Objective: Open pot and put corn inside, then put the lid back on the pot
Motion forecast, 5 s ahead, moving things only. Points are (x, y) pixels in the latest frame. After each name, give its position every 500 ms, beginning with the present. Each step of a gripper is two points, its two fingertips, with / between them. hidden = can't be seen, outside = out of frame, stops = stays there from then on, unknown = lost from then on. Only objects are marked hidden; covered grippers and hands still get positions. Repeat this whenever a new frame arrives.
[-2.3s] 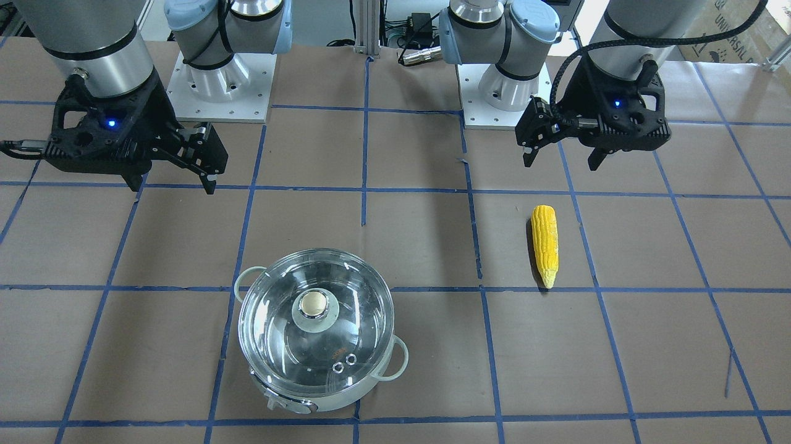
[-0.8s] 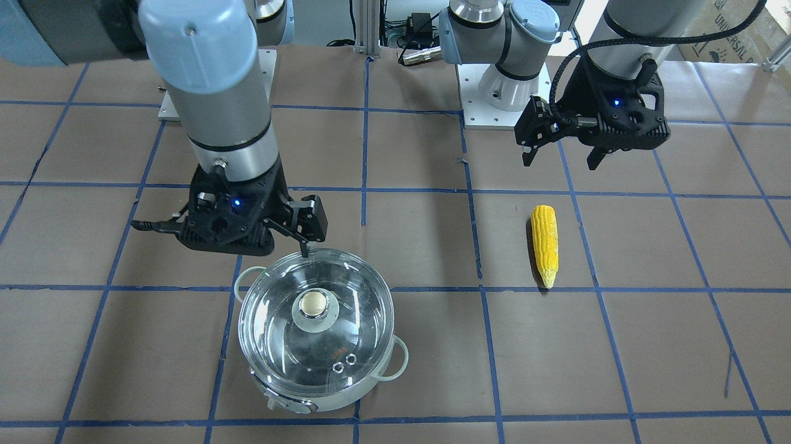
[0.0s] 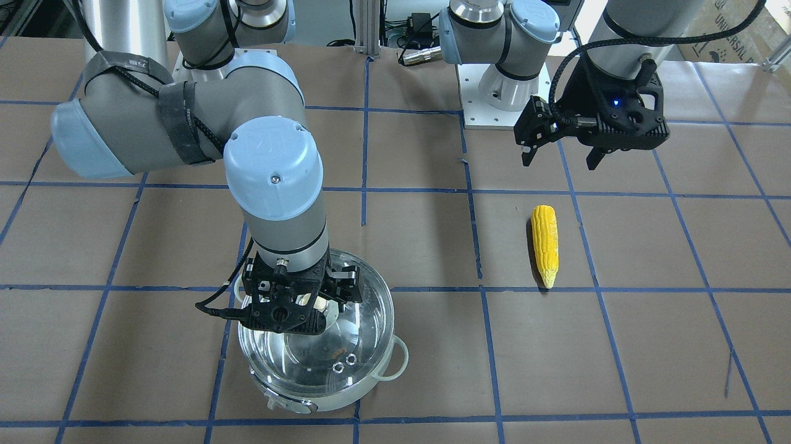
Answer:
glass pot lid: (315, 318) (315, 318) (315, 318) (315, 318) (315, 314) (251, 254) (200, 206) (202, 200) (204, 195) stops
robot's left gripper: (586, 165)/(527, 163) (586, 165)/(527, 163) (586, 166)/(527, 163) (586, 166)/(527, 163) (586, 166)/(527, 163) (583, 168)/(525, 164) (591, 189)/(544, 186) (571, 218)/(531, 216) (565, 236)/(525, 231) (557, 239)/(527, 235) (563, 240)/(549, 238)
robot's right gripper: (338, 308)/(279, 303) (340, 309)/(282, 306) (339, 314)/(286, 311) (330, 315)/(298, 314) (325, 304)/(292, 302) (279, 246)/(242, 243) (201, 188)/(165, 184) (208, 181)/(174, 178) stops

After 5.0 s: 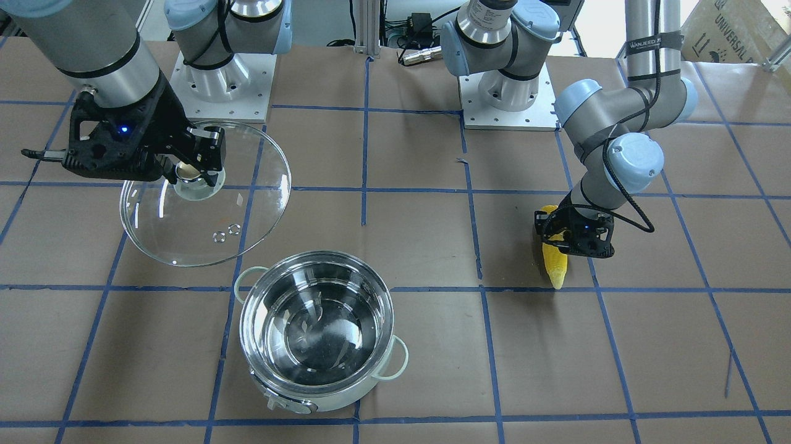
glass pot lid: (205, 195) (205, 194) (204, 194) (201, 194) (190, 193) (179, 192) (179, 192) (189, 195) (236, 215) (273, 255) (311, 296)
yellow corn cob: (554, 247) (519, 259) (485, 272) (420, 298) (376, 319) (336, 337) (334, 331) stops
robot's left gripper: (563, 240)/(550, 239) (548, 243)/(536, 242) (492, 260)/(479, 260) (410, 291)/(398, 293) (354, 319)/(341, 321) (355, 320)/(320, 325) (375, 308)/(318, 315) (489, 274)/(429, 273) (579, 193)/(521, 195) (572, 164)/(511, 164) (593, 162)/(532, 159)
robot's right gripper: (212, 184)/(179, 182) (211, 185)/(178, 183) (211, 185)/(178, 182) (206, 185)/(173, 183) (189, 185)/(155, 182) (184, 184)/(151, 181) (185, 184)/(152, 181) (190, 183)/(157, 181) (249, 205)/(214, 203) (308, 267)/(275, 266) (328, 301)/(296, 300)

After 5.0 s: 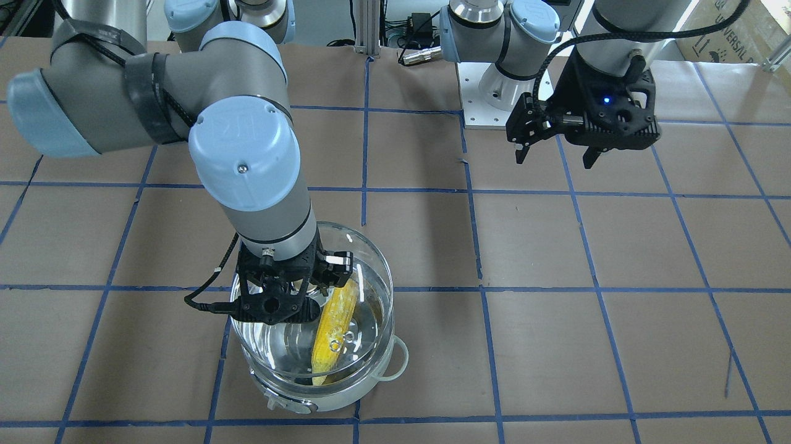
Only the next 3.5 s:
glass pot lid: (314, 300) (319, 314) stops
robot's right gripper: (329, 302)/(297, 302) (332, 311)/(301, 311) (332, 313)/(301, 313) (336, 319)/(294, 318) (332, 313)/(281, 313) (258, 258)/(188, 256) (221, 207)/(156, 203) (223, 197)/(160, 193)

